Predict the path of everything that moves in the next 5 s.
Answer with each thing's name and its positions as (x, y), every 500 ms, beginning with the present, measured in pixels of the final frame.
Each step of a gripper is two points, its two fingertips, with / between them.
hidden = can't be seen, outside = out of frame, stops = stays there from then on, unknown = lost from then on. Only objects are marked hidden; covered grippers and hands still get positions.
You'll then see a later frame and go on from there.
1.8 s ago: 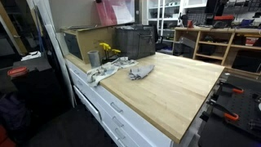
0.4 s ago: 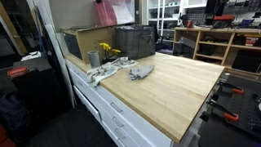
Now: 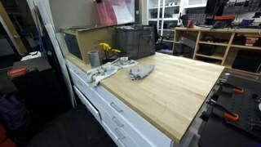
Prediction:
gripper: (218, 16)/(209, 24) (219, 16)/(210, 25) (198, 23)/(189, 31) (166, 26)/(159, 31) (148, 29)/(141, 33) (144, 43)/(137, 47) (145, 50)/(138, 54) (145, 55)/(138, 60) (144, 60)/(137, 64) (145, 60)/(135, 63) (141, 61)/(131, 65)

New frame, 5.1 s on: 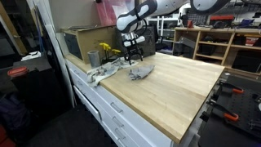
gripper: (141, 61)/(131, 65) (143, 65)/(133, 69) (139, 62)/(129, 66) (142, 63)/(132, 68) (145, 52)/(136, 59) (148, 50)/(140, 57) (148, 55)/(139, 62) (150, 56)/(141, 62) (148, 58)/(138, 61) (148, 60)/(137, 63) (146, 63)/(136, 66)

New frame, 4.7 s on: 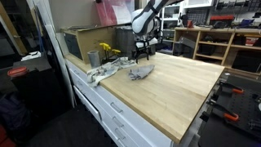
gray cloth: (141, 72) (141, 72) (141, 72) (144, 74) (155, 77) (161, 78) (161, 78) (161, 78) (161, 78) (162, 77) (162, 76)
gripper: (147, 60)/(137, 63) (145, 65)/(136, 68) (144, 70)/(137, 72) (146, 73)/(144, 73) (160, 76)/(156, 77) (163, 63)/(156, 68) (156, 57)/(147, 62) (154, 65)/(146, 70) (159, 70)/(153, 74) (156, 71)/(156, 72) (159, 63)/(159, 63)

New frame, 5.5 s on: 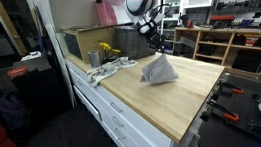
gray cloth: (159, 71) (159, 70) (159, 75) (159, 76) (165, 73) (174, 74) (179, 83) stops
gripper: (163, 53)/(163, 53) (164, 46)/(164, 47) (162, 52)/(162, 52) (167, 57)/(166, 57) (183, 54)/(183, 54) (195, 54)/(195, 54) (196, 58)/(191, 62) (180, 51)/(169, 57) (159, 56)/(148, 61) (150, 64)/(141, 68) (148, 74)/(140, 78)

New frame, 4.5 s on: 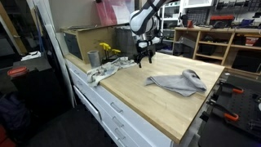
gray cloth: (179, 83) (179, 83) (178, 83) (169, 79) (160, 76) (152, 75) (146, 75) (146, 75) (146, 75) (146, 75) (149, 77)
gripper: (150, 63)/(141, 67) (148, 73)/(140, 78) (152, 80)/(148, 83) (154, 77)/(154, 78) (143, 58)/(142, 58) (136, 47)/(131, 50) (148, 47)/(139, 52) (156, 61)/(145, 65) (160, 71)/(151, 74) (160, 74)/(158, 75) (169, 78)/(169, 78)

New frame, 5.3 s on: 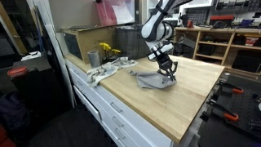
gripper: (175, 81)/(173, 81) (178, 75)/(168, 79) (167, 66)/(154, 69) (158, 69)/(147, 72) (159, 76)/(150, 80) (162, 80)/(155, 84) (164, 80)/(157, 84) (165, 80)/(158, 85) (162, 79)/(154, 83) (159, 78)/(151, 80) (158, 78)/(151, 80)

